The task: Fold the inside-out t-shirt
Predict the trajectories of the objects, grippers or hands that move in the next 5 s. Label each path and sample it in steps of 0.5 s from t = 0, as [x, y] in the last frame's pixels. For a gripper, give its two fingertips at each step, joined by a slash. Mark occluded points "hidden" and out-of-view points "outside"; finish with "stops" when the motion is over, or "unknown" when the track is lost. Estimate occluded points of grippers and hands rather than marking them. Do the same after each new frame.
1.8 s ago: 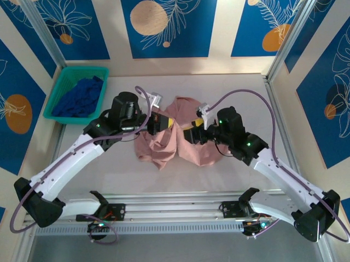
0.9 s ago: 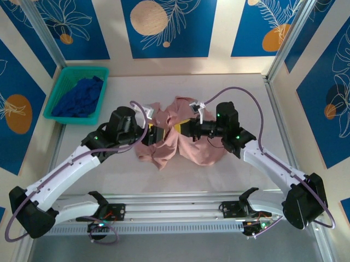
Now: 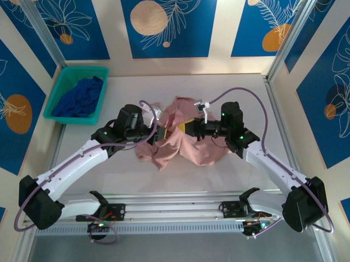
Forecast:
robot's left gripper: [165, 130]/[166, 130] [157, 120]/[157, 120] [161, 125]/[161, 125] [162, 125]/[162, 125] [162, 126]/[162, 126] [155, 127]/[155, 127] [154, 131]/[161, 133] [158, 133]/[160, 133] [151, 130]/[151, 130] [153, 137]/[153, 137] [157, 137]/[159, 138]
robot's right gripper: [180, 125]/[180, 125] [186, 123]/[187, 123] [182, 132]/[187, 128] [179, 135]/[186, 128] [180, 130]/[184, 126] [182, 127]/[182, 126] [180, 126]/[180, 125] [183, 123]/[183, 123] [190, 121]/[190, 121] [192, 126]/[192, 125] [193, 126]/[193, 126]

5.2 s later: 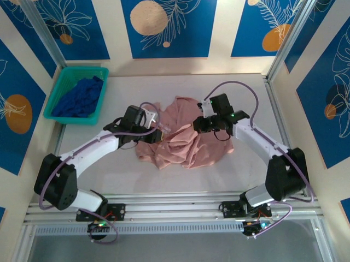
pink t-shirt: [182, 136] [182, 136] [182, 136] [182, 136] [180, 135] [178, 134] [176, 134] [173, 133] [170, 133] [168, 133] [169, 138]
robot's left gripper: [156, 134]/[161, 135] [162, 130]/[170, 136] [169, 130]/[176, 136] [171, 134]/[174, 137] [156, 125]/[156, 125] [128, 114]/[128, 114] [125, 115]/[125, 115] [122, 109]/[122, 109] [102, 81]/[102, 81] [109, 119]/[109, 119] [112, 132]/[112, 132]
robot's right gripper: [194, 126]/[194, 126] [193, 119]/[193, 119] [193, 119]/[193, 119] [193, 119]/[194, 119] [182, 118]/[186, 117] [194, 141]/[205, 140] [213, 149]/[224, 151] [220, 141]/[220, 141] [232, 102]/[232, 102] [220, 145]/[228, 147] [197, 121]/[205, 122]

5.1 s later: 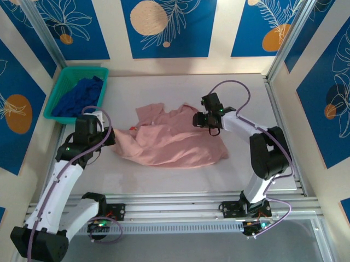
robot's left gripper: [111, 132]/[111, 132] [112, 131]/[112, 131] [112, 131]/[112, 131] [112, 131]/[112, 131] [112, 131]/[112, 131] [112, 131]/[112, 131] [112, 131]/[112, 131] [94, 119]/[94, 119] [95, 121]/[95, 121] [97, 122]/[97, 122] [98, 123]/[98, 123]
robot's right gripper: [197, 121]/[205, 122] [202, 127]/[210, 128] [200, 130]/[204, 130] [202, 125]/[202, 125] [201, 128]/[209, 128] [201, 127]/[201, 127] [207, 122]/[208, 122] [205, 126]/[212, 125] [206, 144]/[215, 144] [206, 137]/[211, 137] [203, 134]/[210, 134]

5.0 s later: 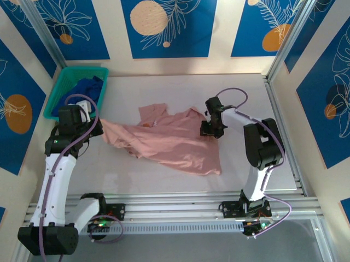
robot's right gripper: [203, 134]/[210, 134] [204, 131]/[207, 131] [210, 127]/[210, 127] [209, 118]/[214, 117] [210, 138]/[215, 139] [210, 140]/[213, 141] [211, 134]/[220, 137] [214, 132]/[214, 132] [211, 151]/[212, 151] [208, 146]/[214, 148] [208, 145]/[214, 148]

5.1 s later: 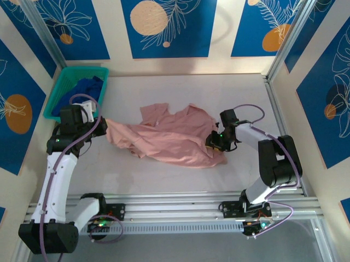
pink t-shirt: [172, 136] [172, 136] [172, 136] [172, 135] [172, 135] [172, 135] [172, 135] [172, 135] [172, 135] [167, 125] [145, 106]
robot's left gripper: [104, 122]/[104, 122] [104, 122]/[104, 122] [104, 122]/[104, 122] [104, 118]/[104, 118] [105, 117]/[105, 117] [106, 119]/[106, 119] [106, 119]/[106, 119] [106, 119]/[106, 119] [106, 119]/[106, 119] [100, 110]/[100, 110] [20, 70]/[20, 70]
robot's right gripper: [207, 145]/[213, 147] [210, 140]/[210, 140] [218, 132]/[218, 132] [212, 123]/[212, 123] [212, 125]/[217, 127] [210, 131]/[216, 133] [211, 130]/[218, 132] [209, 135]/[217, 136] [212, 133]/[212, 133] [220, 110]/[220, 110] [270, 76]/[270, 76]

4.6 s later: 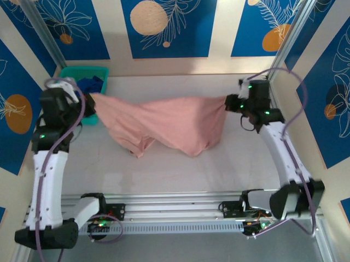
pink t-shirt: [165, 121] [139, 102] [167, 112] [162, 127] [155, 132] [158, 131] [161, 128] [164, 126] [164, 126] [167, 126] [168, 126]
robot's left gripper: [90, 98]/[90, 98] [10, 67]/[10, 67] [49, 22]/[49, 22] [110, 63]/[121, 61] [112, 86]/[125, 80] [119, 133]/[131, 127] [123, 138]/[136, 133] [124, 155]/[138, 152] [125, 148]/[139, 145] [127, 137]/[141, 133] [127, 156]/[141, 154]
robot's right gripper: [227, 100]/[227, 100] [276, 76]/[277, 76] [278, 51]/[278, 51] [230, 63]/[237, 64] [196, 111]/[203, 113] [206, 124]/[212, 127] [223, 107]/[228, 110] [198, 128]/[205, 130] [211, 141]/[218, 144] [223, 143]/[229, 147] [220, 142]/[226, 146]

